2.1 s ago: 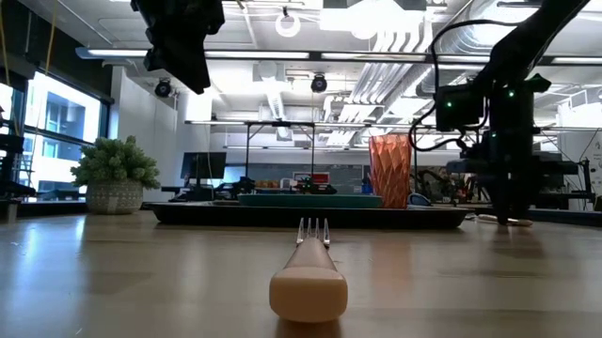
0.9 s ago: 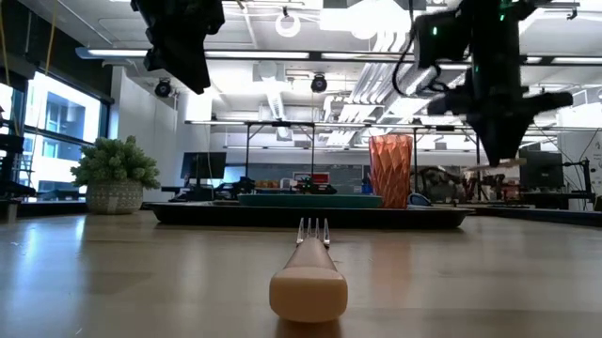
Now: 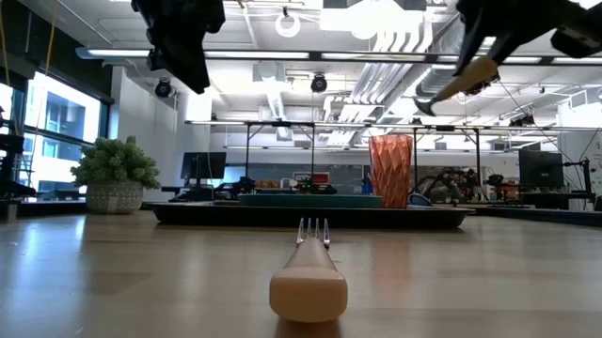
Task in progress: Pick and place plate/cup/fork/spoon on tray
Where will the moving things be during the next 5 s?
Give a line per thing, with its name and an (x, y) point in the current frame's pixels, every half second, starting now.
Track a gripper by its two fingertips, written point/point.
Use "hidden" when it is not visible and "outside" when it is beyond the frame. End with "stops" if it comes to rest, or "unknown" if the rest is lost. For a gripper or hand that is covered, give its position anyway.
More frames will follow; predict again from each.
spoon with wooden handle: (457, 85) (375, 72) (337, 11) (212, 136) (86, 208) (15, 228) stops
robot's left gripper: (203, 93)/(207, 88) (200, 86)/(204, 79) (192, 62)/(196, 53) (173, 47)/(176, 37) (150, 52)/(152, 44) (106, 48)/(107, 38) (102, 41)/(102, 31) (108, 40)/(109, 29) (126, 38)/(130, 27) stops
robot's right gripper: (457, 77)/(461, 80) (372, 59)/(376, 63) outside outside (189, 79)/(189, 79) (185, 94)/(185, 95) (225, 44)/(226, 45) (312, 36)/(312, 36) (394, 33)/(394, 33) (445, 59)/(445, 59) (465, 101)/(465, 101)

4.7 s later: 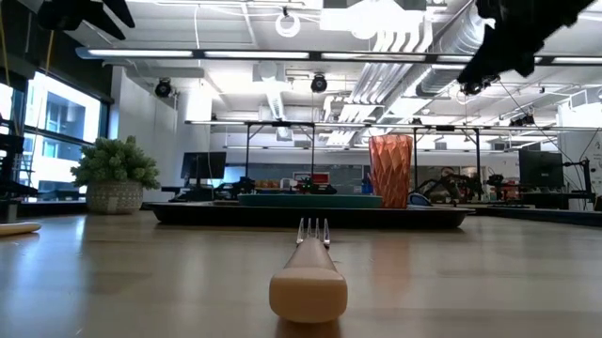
robot's left gripper: (126, 39)/(134, 29) (126, 39)/(134, 30) (129, 44)/(138, 34) (133, 51)/(142, 42) (133, 52)/(143, 43) (135, 55)/(145, 47) (142, 72)/(154, 66) (141, 83)/(154, 77) (132, 82)/(146, 75) (74, 84)/(90, 77) outside/(17, 116)
robot's right gripper: (457, 80)/(457, 80) (469, 106)/(469, 106) (473, 112)/(473, 112) (475, 109)/(475, 109) (480, 82)/(480, 82) stops

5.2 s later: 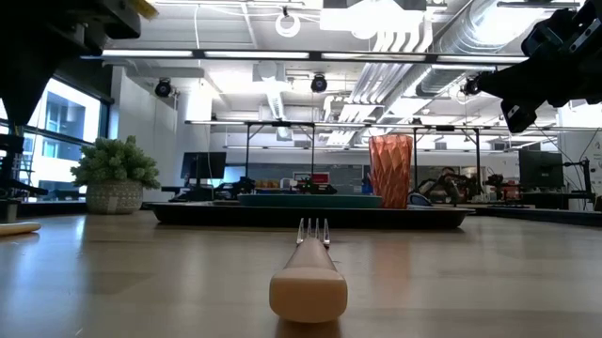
spoon with wooden handle: (15, 228) (15, 228) (15, 228) (15, 228) (15, 228) (24, 230) (37, 184) (56, 137) (101, 107) (148, 115) (193, 122)
robot's left gripper: outside/(14, 124) outside outside outside outside outside outside (38, 139)/(40, 138) (113, 107)/(110, 104) (158, 120)/(153, 119) (208, 118)/(203, 119)

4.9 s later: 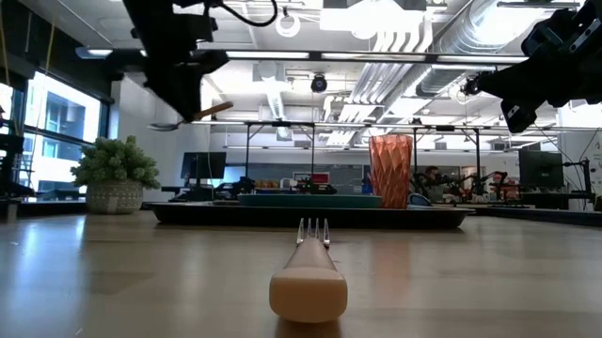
spoon with wooden handle: (191, 118) (201, 136) (205, 169) (210, 177) (215, 179) (211, 186) (204, 195) (197, 197) (203, 202) hidden hidden
robot's left gripper: (198, 120)/(193, 121) (209, 138)/(204, 139) (205, 169)/(198, 170) (223, 173)/(217, 174) (219, 176)/(213, 178) (218, 186)/(211, 187) (211, 192)/(205, 193) (203, 197)/(196, 198) (206, 210)/(199, 211) (208, 210)/(196, 211) (207, 210)/(194, 211)

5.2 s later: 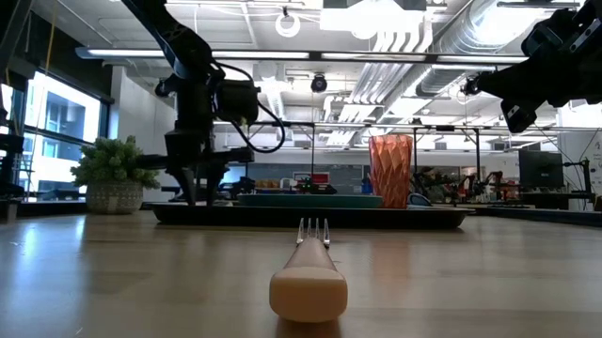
robot's left gripper: (208, 210)/(195, 212) (212, 209)/(198, 211) (211, 182)/(198, 184) (215, 149)/(208, 149) (231, 119)/(237, 111) (293, 17)/outside outside outside outside outside outside

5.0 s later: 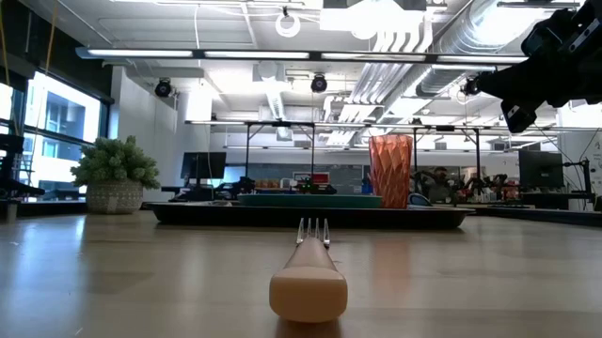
fork with wooden handle: (309, 272) (309, 272) (309, 272) (309, 272) (309, 272) (309, 272) (309, 272) (309, 272) (309, 272) (298, 272) (270, 270)
robot's left gripper: outside outside outside (332, 33)/(350, 16) (303, 84)/(327, 70) (271, 120)/(292, 111) (299, 136)/(314, 128) (282, 171)/(324, 154) (284, 235)/(332, 219) (280, 237)/(326, 223) (259, 275)/(306, 266)
robot's right gripper: (478, 83)/(478, 83) (478, 83)/(478, 83) (477, 86)/(477, 86) (477, 88)/(477, 88) (476, 91)/(476, 91) (476, 95)/(476, 95) (475, 97)/(475, 97) (475, 98)/(475, 98) (475, 102)/(475, 102) stops

